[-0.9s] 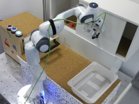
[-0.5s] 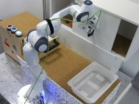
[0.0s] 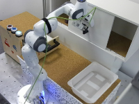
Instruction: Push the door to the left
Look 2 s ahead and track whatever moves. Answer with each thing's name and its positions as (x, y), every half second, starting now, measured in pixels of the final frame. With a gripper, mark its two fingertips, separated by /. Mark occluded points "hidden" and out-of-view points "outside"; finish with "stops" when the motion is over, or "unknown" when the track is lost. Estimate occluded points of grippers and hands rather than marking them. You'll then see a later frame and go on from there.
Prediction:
white sliding cabinet door: (89, 23) (84, 20) (79, 18) (74, 15) (70, 13)
gripper: (86, 26)/(84, 25) (81, 23)/(79, 22) (75, 20)/(73, 19) (70, 18)/(68, 17) (66, 16)/(64, 15)

